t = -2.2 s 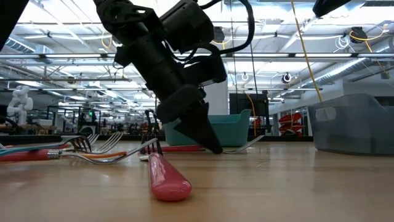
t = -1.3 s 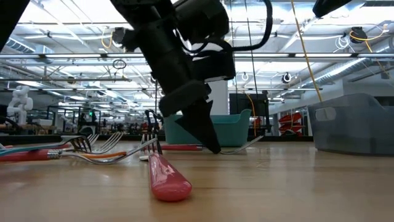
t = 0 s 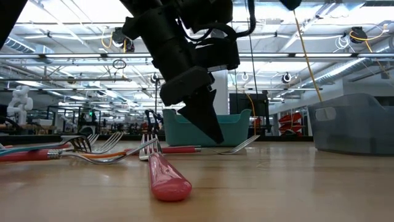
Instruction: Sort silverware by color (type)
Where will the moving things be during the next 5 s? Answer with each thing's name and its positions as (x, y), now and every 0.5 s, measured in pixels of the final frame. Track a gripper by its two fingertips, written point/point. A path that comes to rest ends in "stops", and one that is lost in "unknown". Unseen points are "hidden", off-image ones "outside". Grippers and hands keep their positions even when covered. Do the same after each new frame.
robot's left gripper: (220, 143)/(220, 143) (225, 140)/(225, 140) (229, 138)/(229, 138) (223, 135)/(229, 136) (207, 136)/(214, 141) (186, 143)/(189, 151) (188, 142)/(192, 149) (193, 144)/(194, 151) (193, 140)/(191, 150) (190, 102)/(191, 106) (192, 100)/(195, 103)
robot's right gripper: outside/(231, 1) outside/(226, 4) outside/(229, 1) (255, 26)/(253, 31) (265, 58)/(262, 60) (275, 73)/(271, 74) (271, 62)/(265, 64) (255, 108)/(251, 102) (254, 120)/(249, 112) (256, 126)/(249, 115) (263, 144)/(252, 133)

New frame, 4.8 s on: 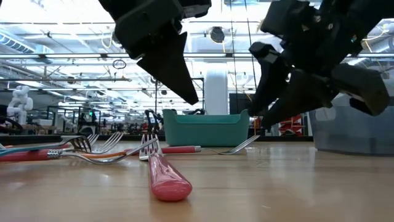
red-handled fork: (192, 149) (191, 148) (191, 148) (190, 147) (192, 127) (203, 89) hidden hidden hidden hidden (355, 5)
robot's left gripper: (193, 100)/(196, 103) (193, 99)/(196, 101) (201, 94)/(206, 95) (202, 94)/(206, 95) (203, 93)/(207, 95) (210, 88)/(215, 88) (242, 8)/outside outside outside outside outside
robot's right gripper: (258, 136)/(248, 126) (264, 146)/(249, 131) (258, 160)/(242, 144) (241, 158)/(237, 153) (237, 142)/(236, 141) (265, 104)/(264, 104) (299, 66)/(299, 66) outside outside outside outside

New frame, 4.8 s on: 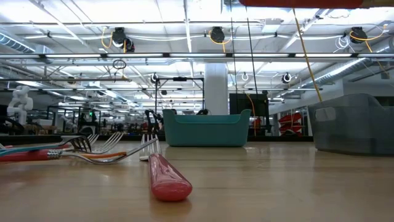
red-handled fork: (352, 1) (360, 11) (364, 18) (365, 20) (367, 18) (364, 7) hidden hidden hidden hidden hidden
robot's left gripper: outside outside outside outside (251, 15)/outside (264, 8)/outside (269, 9)/outside (269, 8)/outside (270, 7)/outside (279, 22)/outside (284, 22)/outside

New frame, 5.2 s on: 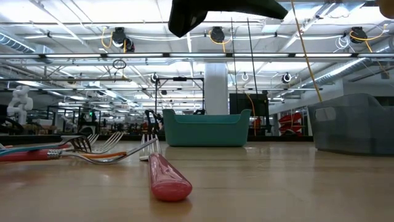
red-handled fork: hidden hidden hidden hidden hidden hidden (323, 16) (342, 30) (356, 46) (356, 67) (365, 91)
robot's left gripper: (290, 14)/outside outside outside outside outside (292, 8)/(297, 3) (305, 19)/(311, 15) (307, 49)/(313, 46) (349, 68)/(357, 66) (342, 72)/(351, 70) (349, 81)/(362, 77)
robot's right gripper: outside outside outside outside/(393, 32) outside/(380, 14) outside outside outside outside outside outside

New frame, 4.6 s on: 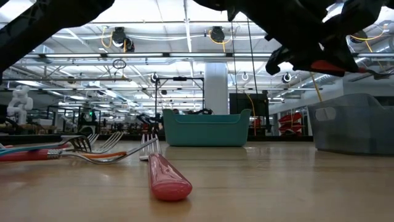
red-handled fork: (356, 70) (366, 94) (377, 119) (381, 129) stops
robot's left gripper: (342, 73)/(352, 70) (349, 81)/(362, 77) (349, 68)/(363, 63) (340, 47)/(354, 42) (316, 64)/(331, 65) (310, 67)/(324, 74) (266, 81)/(280, 93) outside outside outside outside

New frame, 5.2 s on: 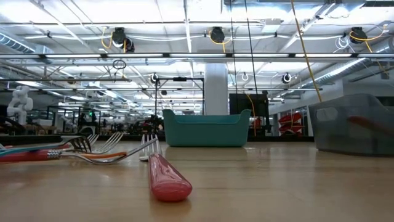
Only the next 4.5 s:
robot's left gripper: outside outside outside outside outside (113, 67)/(115, 65) (107, 95)/(110, 93) (99, 108)/(102, 106) (85, 128)/(98, 126) (64, 136)/(81, 134)

